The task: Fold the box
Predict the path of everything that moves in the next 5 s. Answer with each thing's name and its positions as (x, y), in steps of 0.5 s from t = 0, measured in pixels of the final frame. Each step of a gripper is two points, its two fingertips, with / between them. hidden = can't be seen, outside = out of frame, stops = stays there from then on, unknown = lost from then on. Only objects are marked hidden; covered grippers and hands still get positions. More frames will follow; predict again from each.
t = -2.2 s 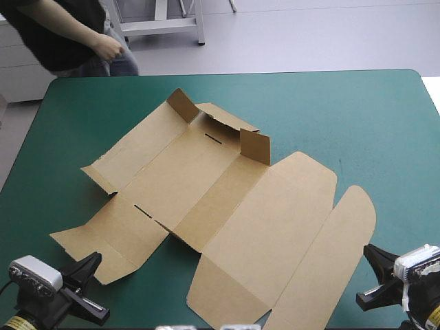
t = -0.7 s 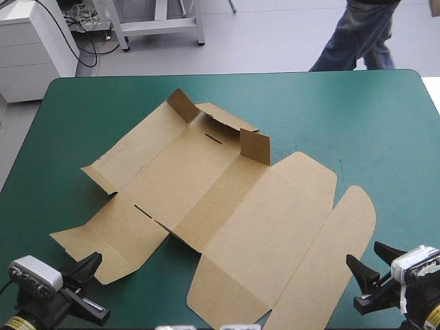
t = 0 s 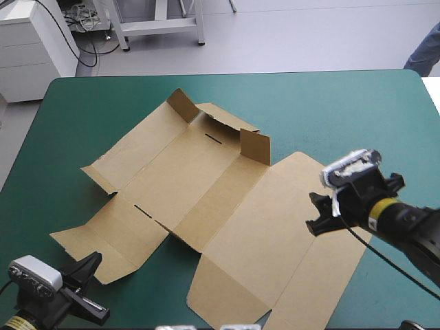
brown cardboard box: (225, 220) (225, 220) (225, 220) (225, 220) (225, 220) (222, 221) (217, 222) (211, 224) (211, 226) (211, 227) (211, 229)
right gripper: (311, 195)/(351, 184) (273, 147)/(303, 133) (251, 141)/(273, 126) (246, 139)/(261, 125) (250, 146)/(259, 136) (249, 152)/(253, 146) (245, 153)/(248, 149) (241, 155)/(243, 151) (235, 157)/(236, 153) (228, 159)/(229, 155) (221, 161)/(222, 157)

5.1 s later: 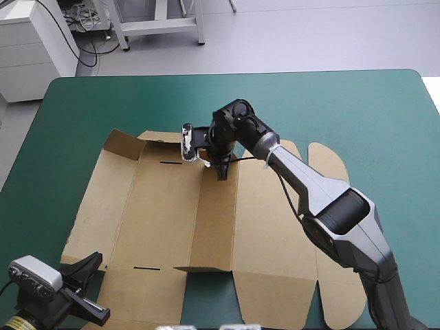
left gripper: (97, 253)/(101, 256) (97, 253)/(102, 256) (95, 252)/(105, 258) (92, 251)/(108, 259) (89, 247)/(110, 257) (87, 238)/(107, 245) (85, 229)/(105, 233) (82, 215)/(99, 221) (64, 199)/(74, 214) (61, 200)/(69, 209) (69, 210)/(79, 214)
right gripper: (220, 162)/(221, 157) (220, 144)/(226, 127) (256, 178)/(262, 164) (299, 223)/(303, 214) (332, 258)/(336, 253) stops

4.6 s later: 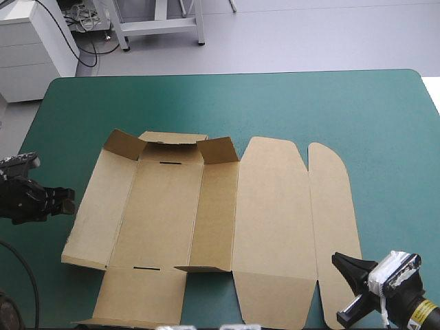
brown cardboard box: (211, 230) (211, 230) (211, 230) (212, 230) (211, 228) (216, 220) (224, 219) (228, 225) (229, 230) (226, 234) (223, 235)
left gripper: (63, 202)/(71, 208) (71, 213)/(82, 216) (88, 220)/(97, 220) (103, 225)/(109, 223) (105, 219)/(108, 217) (116, 181)/(120, 182) (148, 144)/(150, 147) (182, 132)/(183, 137) (196, 135)/(196, 141) (196, 139)/(196, 144) (194, 140)/(194, 145)
right gripper: (333, 258)/(336, 253) (333, 258)/(336, 253) (333, 258)/(336, 253) (333, 258)/(336, 253) (333, 258)/(336, 253) (333, 258)/(336, 253) (333, 258)/(336, 253) (333, 258)/(336, 253) (332, 258)/(338, 251) (329, 257)/(344, 246) (335, 250)/(356, 239)

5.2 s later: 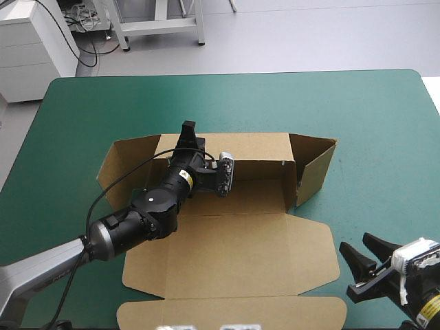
left gripper: (192, 139)/(192, 144) (192, 139)/(192, 144) (192, 139)/(192, 144) (192, 139)/(192, 144) (192, 139)/(192, 144) (192, 139)/(192, 144) (192, 139)/(192, 144) (192, 139)/(192, 144) (193, 139)/(193, 144) (196, 141)/(196, 148) (218, 157)/(215, 179)
right gripper: (342, 245)/(365, 235) (360, 197)/(390, 191) (328, 111)/(370, 106) (314, 112)/(348, 104) (303, 132)/(331, 126) (305, 164)/(326, 153) (297, 191)/(313, 173) (282, 185)/(300, 169) (279, 181)/(300, 169) (282, 179)/(291, 173) (279, 178)/(284, 175)

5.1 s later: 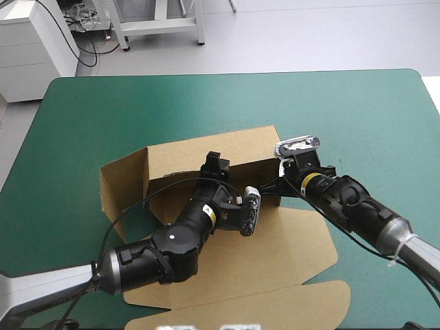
brown cardboard box: (220, 234) (221, 227) (244, 219) (256, 216) (254, 213) (251, 210) (251, 210) (251, 210) (254, 211) (263, 213) (279, 185)
left gripper: (223, 161)/(219, 187) (234, 179)/(229, 215) (185, 126)/(200, 162) (124, 140)/(148, 154) (113, 198)/(126, 206) (101, 252)/(106, 256) (100, 255)/(104, 258) (101, 257)/(105, 261) (102, 258)/(106, 261) (104, 258)/(108, 262) (100, 257)/(111, 264)
right gripper: (278, 177)/(283, 175) (278, 166)/(283, 164) (298, 149)/(303, 147) (306, 137)/(312, 136) (302, 131)/(313, 129) (299, 124)/(315, 121) (305, 128)/(329, 124) (304, 146)/(322, 143) (302, 151)/(308, 150) (309, 148)/(314, 146) (341, 120)/(346, 118)

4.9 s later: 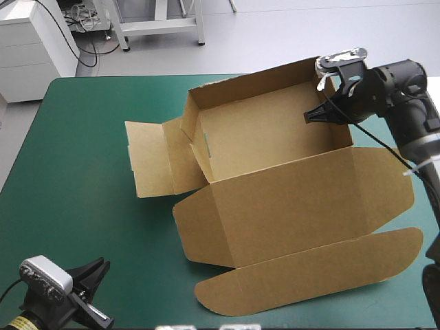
brown cardboard box: (278, 187) (287, 178) (289, 177) (289, 177) (287, 175) (282, 171) (288, 180) (281, 188) (268, 197) (256, 207) (245, 217)
left gripper: (102, 258)/(109, 263) (92, 246)/(120, 261) (78, 216)/(109, 228) (65, 176)/(92, 180) (99, 152)/(110, 153) (160, 147)/(162, 150) (190, 132)/(191, 137) (196, 127)/(196, 132) (189, 133)/(191, 137) (179, 144)/(183, 145) (170, 153)/(175, 153)
right gripper: (338, 120)/(343, 119) (353, 117)/(358, 116) (356, 117)/(361, 115) (356, 117)/(361, 116) (355, 117)/(360, 115) (352, 114)/(357, 113) (338, 114)/(343, 113) (318, 118)/(323, 116) (303, 126)/(308, 125) (290, 138)/(295, 136) (278, 148)/(283, 147)

